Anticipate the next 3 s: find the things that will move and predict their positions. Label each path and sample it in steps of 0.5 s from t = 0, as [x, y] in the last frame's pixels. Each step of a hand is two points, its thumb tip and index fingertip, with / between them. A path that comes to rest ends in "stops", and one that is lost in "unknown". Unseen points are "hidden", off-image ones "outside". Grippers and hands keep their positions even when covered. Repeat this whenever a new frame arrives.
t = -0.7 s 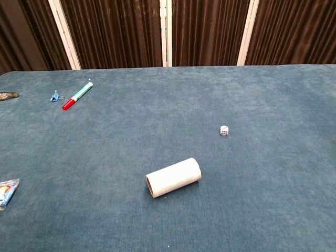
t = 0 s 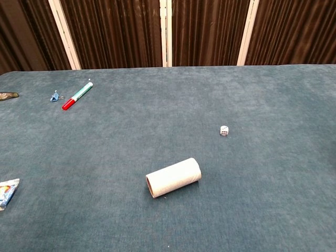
small white die: [224, 131] [224, 131] [224, 131] [224, 131] [224, 131] [222, 127] [227, 111]
robot hand with orange fingertips: outside [279, 129]/[267, 101] [239, 134]/[232, 109] [229, 136]/[225, 120] [226, 136]/[223, 125] [224, 128]/[222, 119] [237, 98]/[230, 81]

